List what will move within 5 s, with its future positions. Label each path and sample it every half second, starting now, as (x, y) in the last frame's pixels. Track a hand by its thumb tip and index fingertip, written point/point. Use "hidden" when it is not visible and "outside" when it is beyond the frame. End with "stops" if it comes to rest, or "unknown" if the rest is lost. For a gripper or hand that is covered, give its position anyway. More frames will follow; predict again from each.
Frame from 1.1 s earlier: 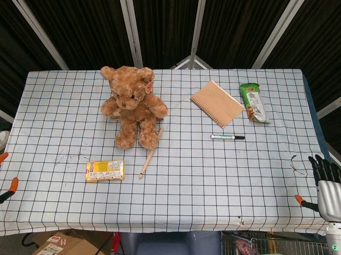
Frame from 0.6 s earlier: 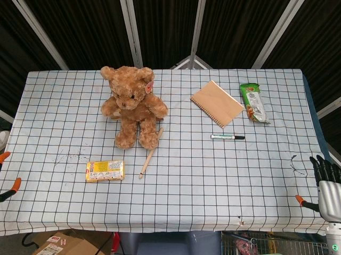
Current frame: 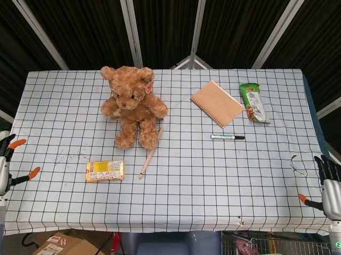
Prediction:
left robot hand: (39, 167)/(26, 140) (84, 142)/(74, 115) (105, 124)/(97, 101) (115, 115)/(107, 96) (116, 111)/(110, 97) (113, 109)/(108, 98) (115, 110)/(110, 100) (115, 112)/(110, 102) (115, 113)/(109, 102) (117, 111)/(111, 100) (119, 111)/(113, 98)

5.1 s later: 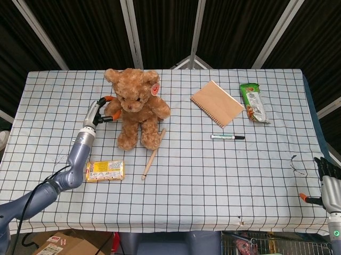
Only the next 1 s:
left robot hand: (120, 111)/(114, 98) (108, 114)/(106, 97) (65, 143)/(61, 121)

